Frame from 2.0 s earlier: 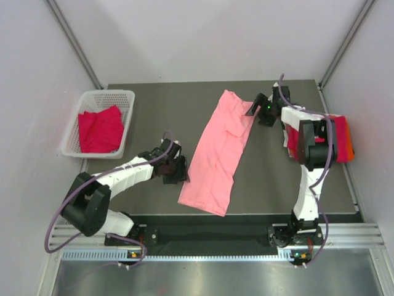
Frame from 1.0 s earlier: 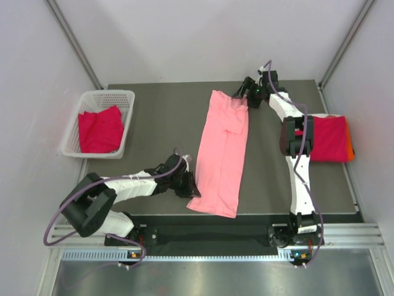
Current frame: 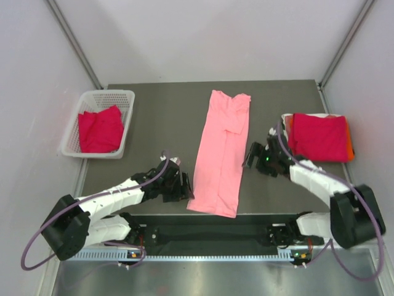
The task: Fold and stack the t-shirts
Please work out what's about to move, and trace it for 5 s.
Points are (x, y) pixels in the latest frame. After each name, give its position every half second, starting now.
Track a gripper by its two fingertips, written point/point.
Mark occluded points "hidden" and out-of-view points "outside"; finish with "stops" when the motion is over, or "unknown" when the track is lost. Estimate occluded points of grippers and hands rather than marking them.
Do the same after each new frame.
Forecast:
pink t-shirt: (222, 154) (222, 154) (222, 154) (222, 154) (222, 154) (222, 154) (222, 154) (223, 148) (224, 139) (225, 134) (225, 132)
robot's left gripper: (179, 200)/(193, 197) (181, 201)/(194, 200) (186, 204)/(196, 203) (186, 204)/(195, 203) (188, 203)/(192, 203) (182, 204)/(192, 203) (189, 206)/(191, 206) (195, 195)/(195, 195) (203, 158)/(203, 158) (205, 136)/(205, 136) (195, 131)/(210, 124)
robot's right gripper: (244, 164)/(261, 170) (247, 190)/(261, 196) (229, 204)/(239, 206) (232, 210)/(237, 211) (233, 211)/(234, 211) (234, 211)/(234, 211) (234, 211)/(234, 211) (237, 201)/(237, 201) (246, 168)/(246, 168) (247, 144)/(247, 144) (240, 133)/(257, 140)

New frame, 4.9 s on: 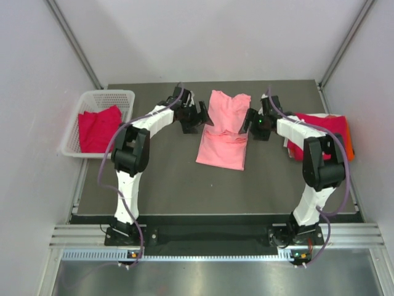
pink t-shirt: (225, 132) (225, 132) (225, 132) (225, 132) (225, 132) (225, 132) (226, 131) (225, 144) (224, 156) (225, 152) (226, 146)
robot's left gripper: (198, 132)/(212, 125) (181, 144)/(198, 138) (179, 159)/(192, 155) (185, 164)/(197, 161) (191, 160)/(201, 158) (194, 161)/(201, 160) (200, 163)/(200, 163) (199, 144)/(199, 144) (197, 195)/(197, 195) (203, 174)/(203, 174) (201, 137)/(201, 137)
robot's right gripper: (240, 133)/(254, 138) (250, 147)/(265, 151) (250, 168)/(260, 172) (242, 169)/(250, 171) (239, 165)/(243, 166) (240, 166)/(242, 166) (243, 167)/(243, 167) (248, 140)/(248, 140) (253, 187)/(253, 187) (258, 170)/(258, 170) (250, 131)/(253, 131)

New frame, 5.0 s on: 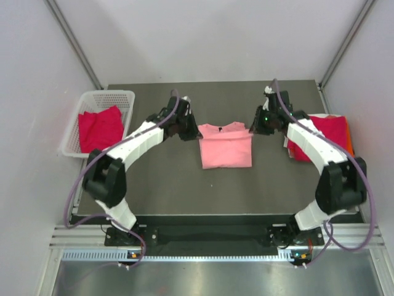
robot's left gripper: (201, 137)/(201, 137) (189, 136)/(204, 131) (190, 137)/(202, 133) (191, 139)/(200, 136) (191, 138)/(199, 136) (193, 137)/(198, 135) (196, 139)/(198, 138) (197, 134)/(197, 134) (202, 118)/(202, 118) (193, 128)/(205, 125) (174, 135)/(192, 130)
robot's right gripper: (250, 131)/(253, 131) (241, 127)/(255, 129) (237, 125)/(244, 126) (236, 130)/(240, 131) (237, 132)/(237, 132) (237, 130)/(237, 130) (237, 130)/(237, 130) (240, 127)/(240, 127) (242, 122)/(243, 122) (240, 124)/(251, 127) (254, 118)/(271, 121)

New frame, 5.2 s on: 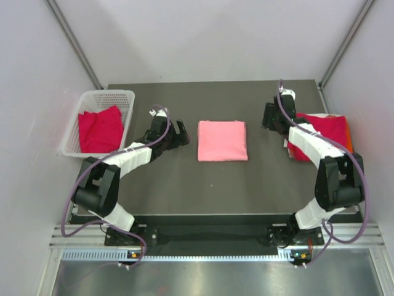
pink t-shirt: (222, 141) (222, 141) (222, 141) (222, 141) (222, 141) (222, 141) (222, 141) (223, 141) (224, 141) (225, 142) (251, 138)
stack of folded red, orange and white t-shirts: (318, 138) (318, 138) (318, 138) (311, 137) (292, 134) stops
robot's left gripper: (172, 143)/(189, 138) (173, 142)/(189, 136) (173, 142)/(189, 136) (173, 141)/(189, 136) (173, 141)/(190, 135) (182, 132)/(198, 126) (191, 133)/(203, 128) (198, 130)/(205, 127) (203, 132)/(203, 132) (205, 130)/(205, 130) (227, 136)/(227, 136)
robot's right gripper: (265, 123)/(278, 125) (275, 130)/(287, 129) (286, 135)/(291, 133) (277, 133)/(277, 133) (249, 126)/(259, 125) (238, 121)/(254, 123) (235, 129)/(247, 132) (238, 126)/(245, 128) (239, 128)/(239, 128) (245, 125)/(245, 125) (273, 123)/(274, 123)

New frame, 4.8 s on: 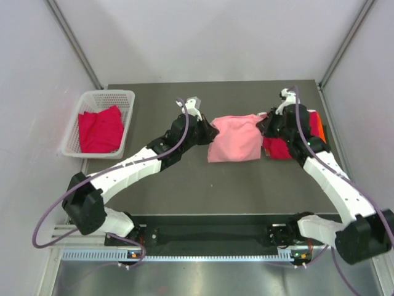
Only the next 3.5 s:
pink t-shirt: (237, 138) (272, 139) (292, 137) (298, 132) (297, 128) stops
robot's left gripper: (217, 131)/(217, 131) (250, 135)/(250, 135) (282, 129)/(282, 129) (279, 113)/(279, 113) (232, 111)/(251, 106) (178, 114)/(198, 107) (153, 152)/(173, 147) (149, 159)/(169, 154)
robot's right gripper: (258, 124)/(258, 124) (298, 123)/(298, 123) (322, 120)/(323, 120) (319, 107)/(320, 108) (316, 96)/(335, 109) (271, 106)/(294, 111) (240, 154)/(260, 150) (237, 152)/(257, 148)

